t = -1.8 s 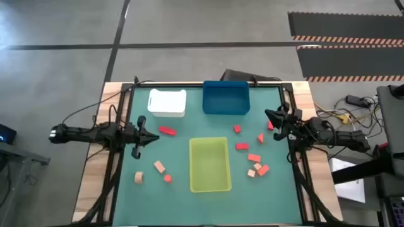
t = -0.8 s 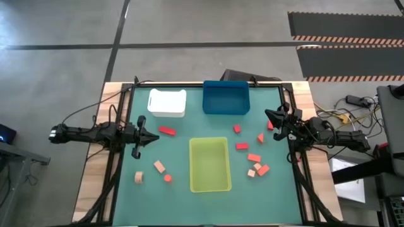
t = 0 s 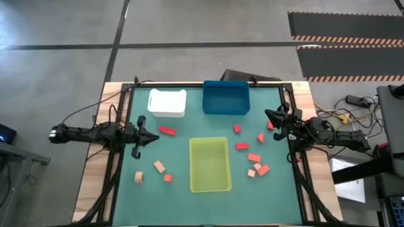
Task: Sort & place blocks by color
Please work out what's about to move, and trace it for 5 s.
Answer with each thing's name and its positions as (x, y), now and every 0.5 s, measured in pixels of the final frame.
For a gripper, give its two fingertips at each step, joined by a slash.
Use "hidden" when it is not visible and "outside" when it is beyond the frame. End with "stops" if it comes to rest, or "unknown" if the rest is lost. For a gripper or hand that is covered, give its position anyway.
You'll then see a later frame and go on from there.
robot's left gripper: (160, 139)/(160, 139) (160, 139)/(160, 139) (160, 137)/(160, 137) (155, 130)/(155, 130) (85, 105)/(85, 105) (81, 102)/(81, 102) (133, 93)/(133, 93) (165, 105)/(165, 105) (180, 152)/(180, 152) (172, 170)/(172, 170) (179, 146)/(179, 146)
robot's right gripper: (264, 112)/(264, 112) (264, 112)/(264, 112) (264, 112)/(264, 112) (268, 107)/(268, 107) (274, 92)/(274, 92) (274, 89)/(274, 89) stops

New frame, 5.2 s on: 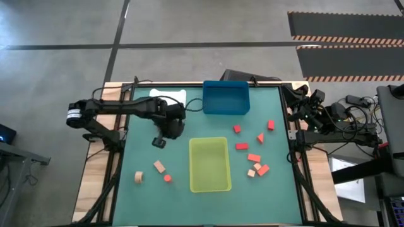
long red block: hidden hidden (167, 131) (167, 131) (167, 131) (167, 132) hidden hidden (174, 107) (169, 100) (170, 102)
robot's left gripper: (174, 137)/(174, 137) (166, 131)/(165, 131) (170, 126)/(167, 133) (169, 127)/(166, 134) (173, 126)/(170, 133) (170, 130)/(167, 136) (168, 132)/(166, 135) (171, 121)/(170, 125) (176, 102)/(175, 106) (171, 100)/(171, 104) (172, 99)/(172, 104)

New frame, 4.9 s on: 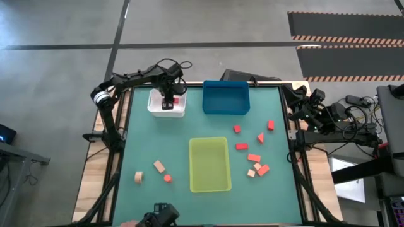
robot's left gripper: (172, 99)/(172, 102) (171, 99)/(171, 104) (175, 89)/(177, 94) (187, 67)/(191, 71) (188, 64)/(190, 67) stops
robot's right gripper: (276, 87)/(276, 87) (276, 87)/(276, 87) (267, 89)/(267, 89) (254, 92)/(254, 92) (246, 102)/(246, 102) (253, 128)/(253, 128) (258, 140)/(261, 139) (252, 140)/(260, 140) (250, 138)/(258, 138) (251, 138)/(255, 138) (248, 131)/(252, 131)

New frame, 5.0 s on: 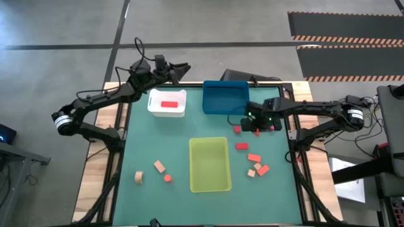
orange triangular block: (256, 132) (239, 108) (237, 102) (235, 97) stops
robot's left gripper: (188, 64)/(190, 66) (188, 63)/(190, 65) (180, 59)/(181, 61) (171, 55)/(172, 58) (173, 56)/(175, 59) (179, 71)/(181, 71) (185, 114)/(188, 113) (172, 158)/(178, 157) (160, 164)/(167, 164) (156, 164)/(163, 164) (154, 166)/(163, 165)
robot's right gripper: (248, 131)/(252, 131) (232, 105)/(235, 104) (229, 95)/(232, 94) (229, 96)/(233, 95) (228, 94)/(234, 93) (227, 87)/(232, 86) (232, 100)/(236, 97) (236, 110)/(240, 106) (235, 117)/(238, 113) (235, 118)/(238, 114) (235, 122)/(238, 118)

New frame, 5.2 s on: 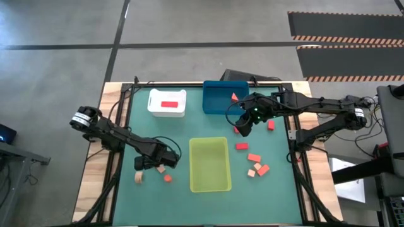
tan rectangular wooden block: (160, 166) (160, 166) (160, 167) (161, 167) (165, 168) (175, 169) hidden hidden hidden hidden hidden
robot's left gripper: (154, 166)/(163, 164) (154, 166)/(164, 164) (155, 165)/(161, 164) (158, 166)/(163, 165) (163, 164)/(168, 164) (178, 163)/(182, 166) (201, 166)/(204, 171) (213, 160)/(214, 166) (214, 152)/(214, 158) (208, 148)/(207, 153) (208, 148)/(208, 154)
robot's right gripper: (235, 122)/(238, 118) (235, 122)/(238, 118) (236, 123)/(239, 118) (236, 123)/(240, 119) (239, 122)/(243, 118) (250, 122)/(253, 118) (250, 124)/(251, 119) (252, 129)/(253, 124) stops

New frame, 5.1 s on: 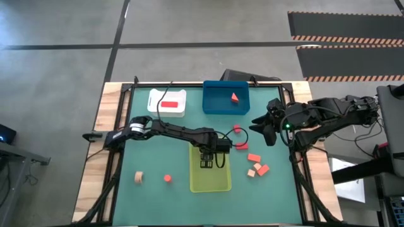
small red block: (237, 129) (237, 129) (237, 129) (237, 129) (237, 129) (237, 129) (237, 129) (237, 129) (237, 129) hidden (201, 108)
robot's left gripper: (208, 148)/(208, 154) (210, 141)/(210, 149) (200, 124)/(201, 132) (185, 107)/(187, 114) (175, 96)/(178, 103) (181, 91)/(183, 99) (184, 84)/(186, 91) (185, 76)/(187, 83) (185, 77)/(188, 83) (189, 81)/(191, 88) (192, 87)/(193, 98)
robot's right gripper: (251, 127)/(252, 122) (250, 128)/(252, 123) (240, 125)/(244, 123) (232, 119)/(237, 118) (229, 127)/(236, 126) (229, 130)/(237, 127) (230, 130)/(237, 127) (229, 131)/(235, 129) (229, 127)/(233, 126) (206, 109)/(207, 107) (199, 107)/(198, 106)

